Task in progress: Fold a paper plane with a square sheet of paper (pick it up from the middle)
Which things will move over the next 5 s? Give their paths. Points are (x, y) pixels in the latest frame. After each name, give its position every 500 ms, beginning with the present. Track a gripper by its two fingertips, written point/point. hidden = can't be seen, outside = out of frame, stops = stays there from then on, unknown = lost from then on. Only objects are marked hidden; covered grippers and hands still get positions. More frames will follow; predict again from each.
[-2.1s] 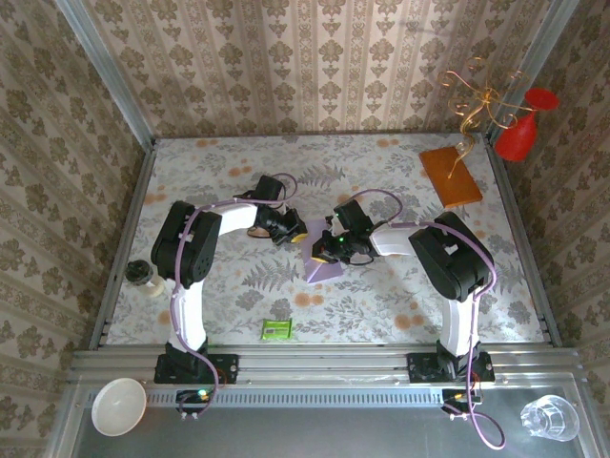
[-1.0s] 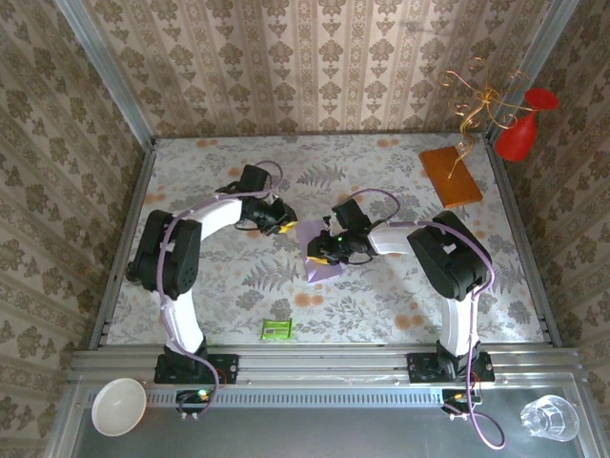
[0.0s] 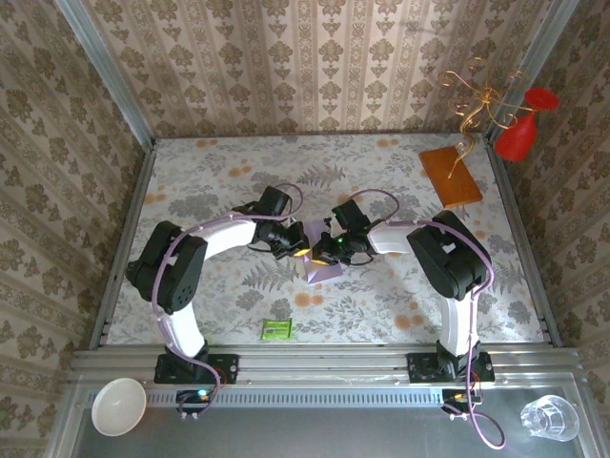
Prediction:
robot's left gripper: (308, 250)/(309, 249) (307, 257)/(307, 257) (305, 258)/(306, 258) (305, 258)/(306, 258) (305, 258)/(306, 258) (315, 252)/(316, 252) (322, 262)/(323, 262) (319, 271)/(320, 271) (319, 273)/(319, 272) (315, 273)/(316, 273) (299, 261)/(306, 258)
robot's right gripper: (314, 258)/(314, 259) (314, 258)/(314, 259) (319, 249)/(320, 250) (324, 248)/(326, 249) stops

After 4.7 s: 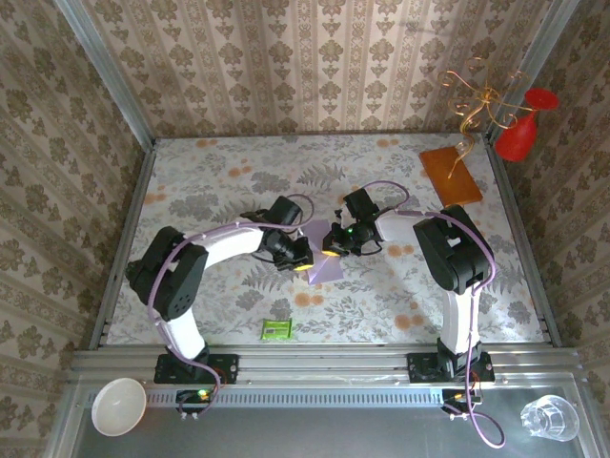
robot's left gripper: (308, 266)/(311, 265) (299, 258)/(307, 255) (303, 255)/(307, 253) stops
robot's right gripper: (325, 250)/(327, 251) (325, 250)/(327, 251) (325, 250)/(327, 251) (324, 248)/(328, 250) (328, 266)/(333, 268) (329, 266)/(333, 268) (329, 266)/(333, 268) (329, 266)/(333, 268) (330, 266)/(333, 267) (317, 255)/(321, 256) (310, 262)/(313, 263)

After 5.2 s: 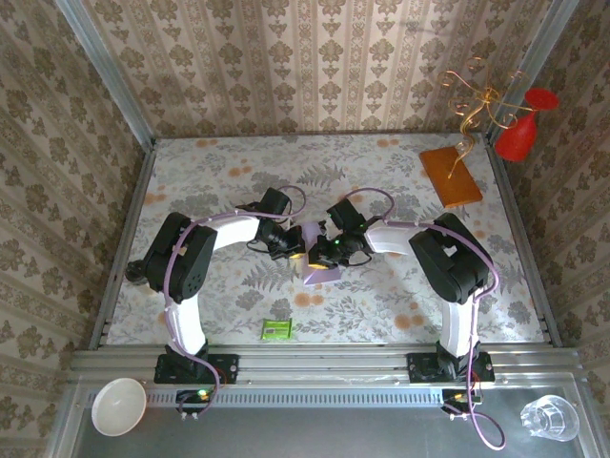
robot's left gripper: (303, 254)/(304, 253) (303, 253)/(304, 253) (299, 242)/(301, 241) (303, 271)/(304, 270) (309, 272)/(309, 272) (309, 276)/(309, 275) (309, 279)/(310, 279) (308, 287)/(308, 286) (306, 278)/(306, 277) stops

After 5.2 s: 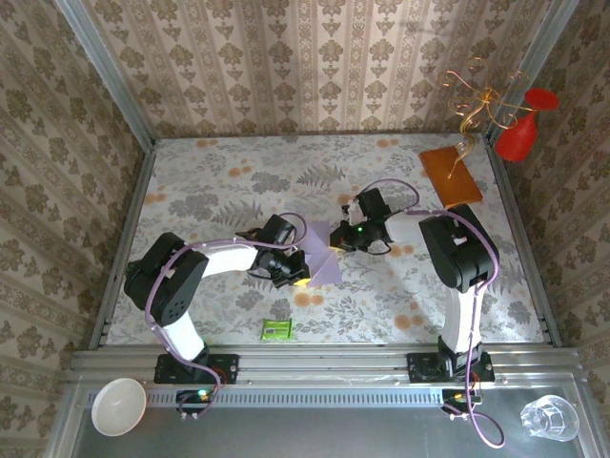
robot's left gripper: (307, 280)/(308, 280) (306, 281)/(307, 281) (305, 282)/(306, 282) (317, 261)/(317, 260) (321, 268)/(321, 268) (315, 276)/(316, 276) (302, 287)/(302, 287) (308, 257)/(309, 257) (302, 257)/(303, 256) stops
robot's right gripper: (330, 244)/(331, 244) (337, 230)/(337, 230) (329, 253)/(330, 253) (329, 254)/(329, 254) (329, 254)/(330, 254) (330, 253)/(330, 254) (330, 253)/(330, 253) (328, 239)/(337, 243) (333, 253)/(342, 258) (329, 259)/(334, 262) (325, 257)/(330, 260)

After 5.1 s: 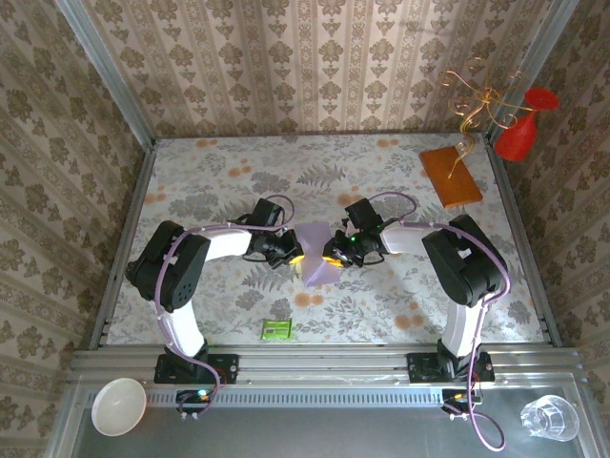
purple paper sheet: (316, 254) (316, 253) (316, 251) (309, 213) (305, 200) (308, 200) (298, 209) (288, 218) (278, 226) (291, 236) (293, 236)
robot's left gripper: (302, 256)/(302, 256) (302, 256)/(302, 256) (290, 255)/(297, 250) (277, 226)/(293, 211) (294, 216)/(302, 202) (299, 210)/(301, 205) (292, 210)/(293, 209) (262, 218)/(264, 218) (274, 227)/(276, 228) (293, 238)/(308, 236) (241, 238)/(263, 221)
robot's right gripper: (325, 257)/(330, 260) (323, 255)/(327, 257) (321, 252)/(322, 252) (313, 207)/(313, 207) (310, 197)/(311, 198) (314, 199)/(315, 201) (334, 199)/(341, 206) (358, 210)/(369, 217) (367, 210)/(378, 217) (368, 214)/(378, 222) (299, 235)/(310, 238)

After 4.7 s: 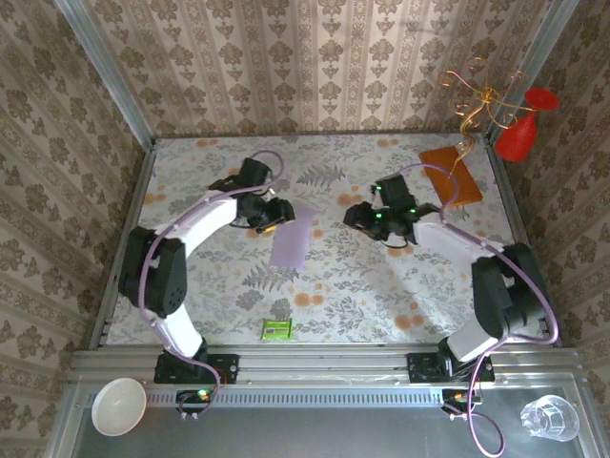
purple paper sheet: (293, 236) (293, 236) (311, 244) (325, 250) (325, 250) (326, 250) (326, 250) (326, 249) (327, 249) (326, 247) (321, 244)
robot's left gripper: (276, 226)/(292, 220) (234, 244)/(257, 224) (247, 244)/(270, 224) (269, 249)/(292, 233) (294, 259)/(314, 248) (306, 267)/(317, 261) (308, 270)/(317, 265) (314, 263)/(321, 259) (314, 258)/(318, 255) (316, 253)/(316, 252) (309, 246)/(310, 246)
robot's right gripper: (347, 220)/(358, 226) (288, 239)/(300, 241) (296, 246)/(308, 246) (329, 247)/(340, 248) (328, 245)/(336, 247) (331, 250)/(338, 252) (331, 250)/(338, 252) (332, 250)/(339, 252) (332, 249)/(339, 252) (331, 243)/(345, 248) (329, 244)/(350, 238)

